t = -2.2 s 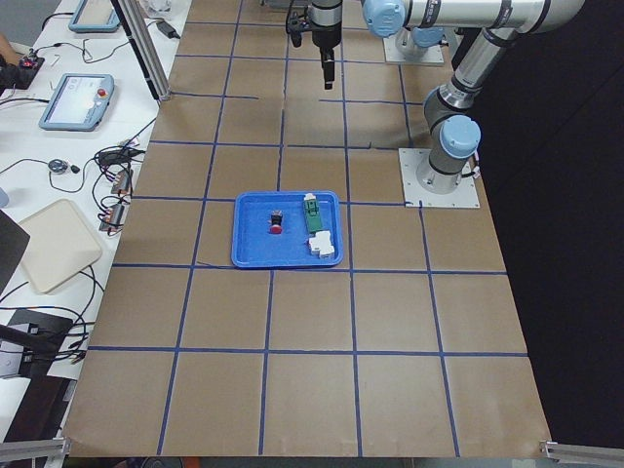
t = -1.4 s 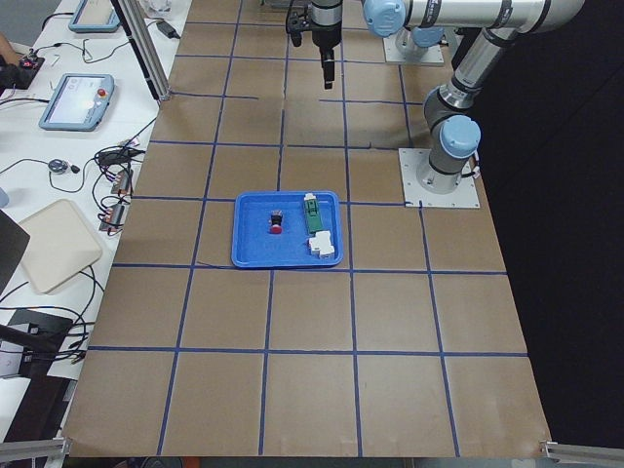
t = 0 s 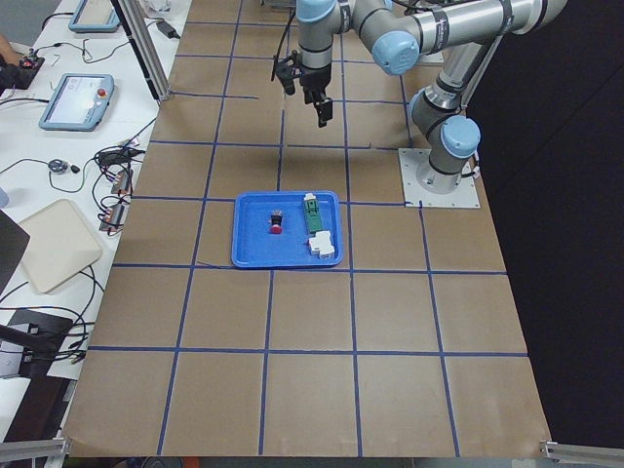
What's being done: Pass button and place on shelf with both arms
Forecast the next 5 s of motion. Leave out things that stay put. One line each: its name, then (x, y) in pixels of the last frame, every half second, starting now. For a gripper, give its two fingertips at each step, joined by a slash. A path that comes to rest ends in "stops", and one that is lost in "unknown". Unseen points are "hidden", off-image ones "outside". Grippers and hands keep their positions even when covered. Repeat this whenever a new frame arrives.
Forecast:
robot's left gripper: (322, 129)/(309, 109) (313, 179)/(288, 161) (296, 212)/(267, 201) (287, 222)/(258, 217) (286, 229)/(258, 227) (291, 229)/(264, 229) (291, 231)/(264, 229) (289, 230)/(263, 227) (292, 227)/(266, 225) (288, 228)/(269, 226) (287, 226)/(275, 225)

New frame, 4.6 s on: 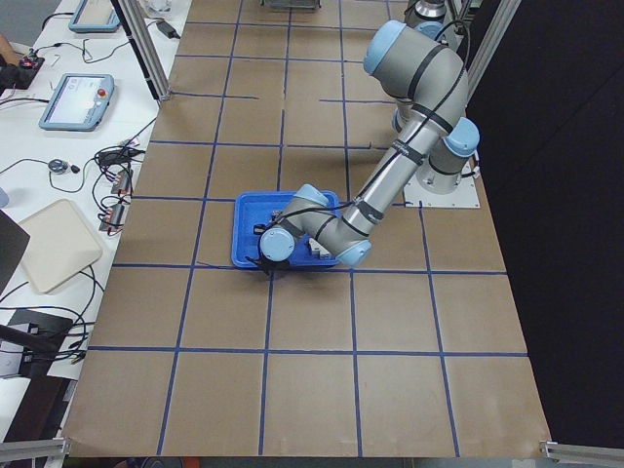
robot's left gripper: (287, 228)/(270, 226) (287, 225)/(275, 224) (273, 181)/(261, 178) (269, 123)/(257, 120) (276, 67)/(265, 65) (281, 38)/(270, 36) (285, 27)/(274, 26) (291, 22)/(280, 21) stops
robot's right gripper: outside outside outside outside outside outside outside outside (307, 1)/outside outside (301, 5)/(276, 4)

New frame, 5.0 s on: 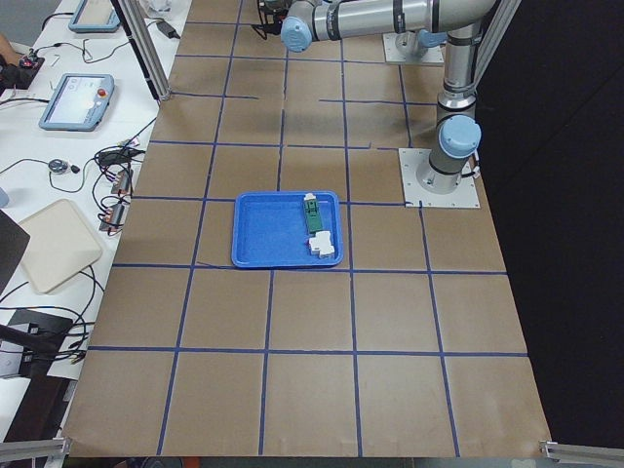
robot's left gripper: (291, 18)/(280, 17) (291, 17)/(280, 16) (291, 17)/(280, 16) (291, 16)/(280, 15) (294, 17)/(276, 15) (293, 21)/(268, 19) (276, 69)/(251, 60) (291, 97)/(272, 81) (307, 90)/(295, 74) (311, 92)/(307, 74) (314, 88)/(313, 68)
robot's right gripper: (301, 6)/(276, 4) (301, 7)/(276, 6) (297, 9)/(280, 9) (293, 10)/(282, 9) (292, 9)/(282, 9) (291, 7)/(280, 6) outside outside outside outside outside

